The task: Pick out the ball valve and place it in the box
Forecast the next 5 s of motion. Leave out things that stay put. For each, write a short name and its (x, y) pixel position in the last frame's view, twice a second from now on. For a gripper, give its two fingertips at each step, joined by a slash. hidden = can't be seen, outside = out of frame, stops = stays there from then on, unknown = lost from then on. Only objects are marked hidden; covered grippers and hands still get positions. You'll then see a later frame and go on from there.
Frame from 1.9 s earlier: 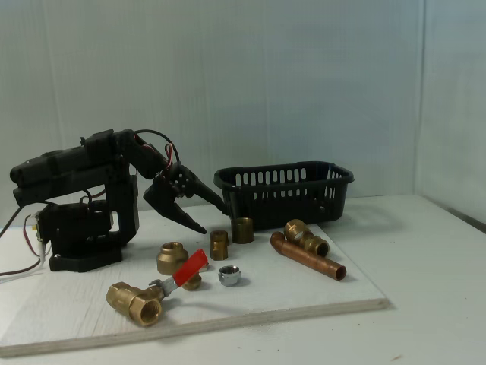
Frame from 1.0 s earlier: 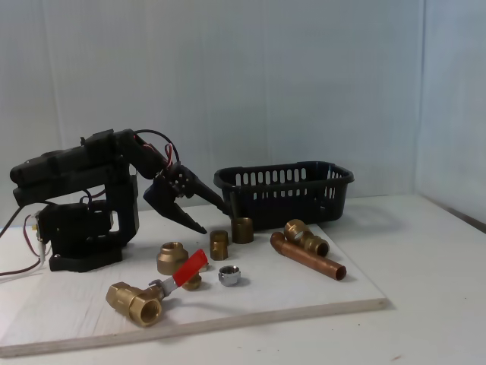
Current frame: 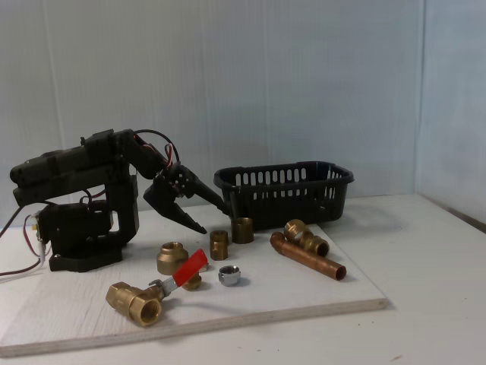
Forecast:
gripper: (211, 232)/(224, 221) (211, 232)/(224, 221) (211, 232)/(224, 221) (212, 231)/(225, 219) (224, 215)/(235, 201) (212, 171)/(221, 156) (207, 149)/(214, 131) (207, 155)/(215, 138) (210, 159)/(221, 144) (202, 196)/(216, 188) (187, 175)/(202, 168)

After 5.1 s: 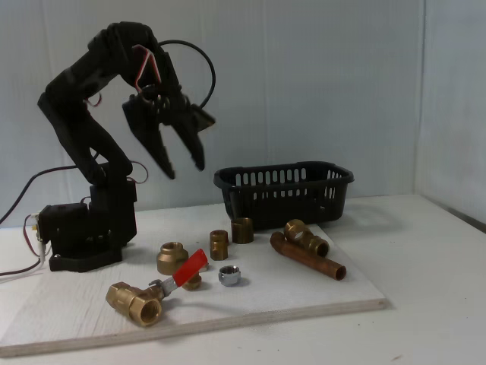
gripper: (177, 180)/(193, 175) (144, 202)/(163, 201) (116, 227)/(139, 226) (92, 241)/(116, 239) (83, 266)/(99, 264) (107, 273)/(112, 273) (107, 258)/(114, 262) (115, 254)/(116, 257) (100, 260)/(93, 264) (82, 263)/(72, 267) (43, 280)/(26, 285)

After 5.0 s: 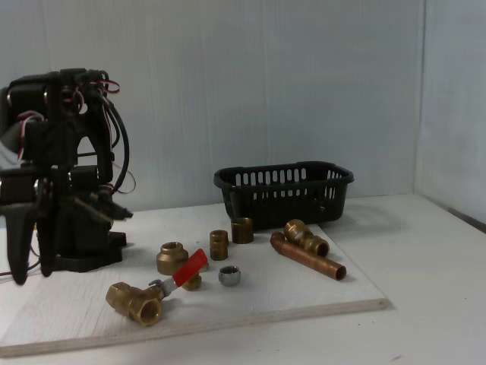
gripper: (43, 280)/(26, 285) (67, 283)/(61, 294) (68, 263)/(84, 269) (60, 260)/(86, 257) (40, 301)/(67, 293) (62, 332)/(84, 325) (81, 331)/(103, 321) (78, 315)/(105, 307) (88, 304)/(114, 298) (100, 298)/(123, 293) (99, 289)/(122, 286)

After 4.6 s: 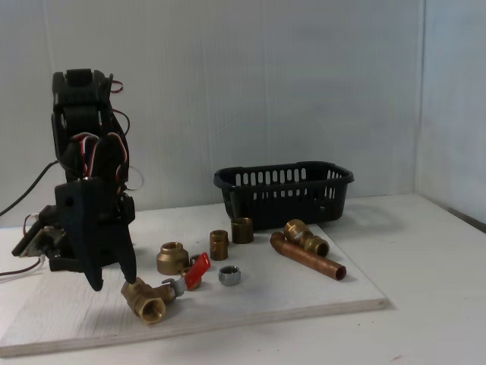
brass ball valve with red handle: (160, 293) (161, 292) (161, 292) (164, 302) (162, 319) stops
gripper: (100, 294)/(123, 289) (100, 292)/(123, 288) (115, 294)/(134, 288) (119, 315)/(140, 320) (121, 320)/(139, 316) (116, 302)/(132, 290) (112, 298)/(130, 287) (105, 305)/(127, 293) (99, 276)/(122, 263) (102, 304)/(125, 289) (108, 302)/(129, 288)

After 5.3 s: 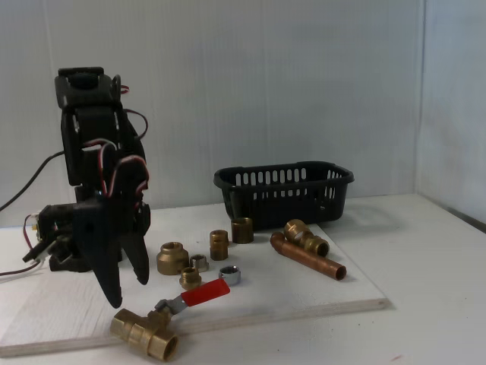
brass ball valve with red handle: (161, 322) (161, 322) (161, 322) (161, 322) (161, 322) (161, 322) (161, 322) (161, 322) (161, 322) (112, 361) (116, 362)
gripper: (118, 308)/(137, 293) (130, 303)/(147, 288) (124, 319)/(143, 303) (123, 339)/(143, 320) (125, 348)/(144, 328) (123, 341)/(143, 322) (123, 340)/(142, 321) (125, 355)/(144, 334) (124, 356)/(143, 336) (119, 354)/(120, 353) (119, 361)/(128, 352)

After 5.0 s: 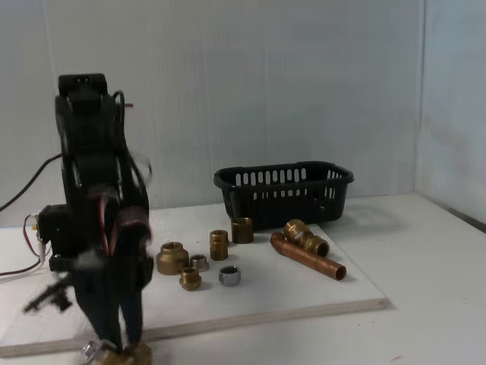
gripper: (119, 361)/(128, 352) (120, 360)/(146, 334) (119, 356)/(151, 331) (124, 324)/(154, 305) (110, 332)/(145, 315) (90, 345)/(132, 325) (90, 352)/(133, 329) outside/(122, 346) outside/(120, 357) outside outside

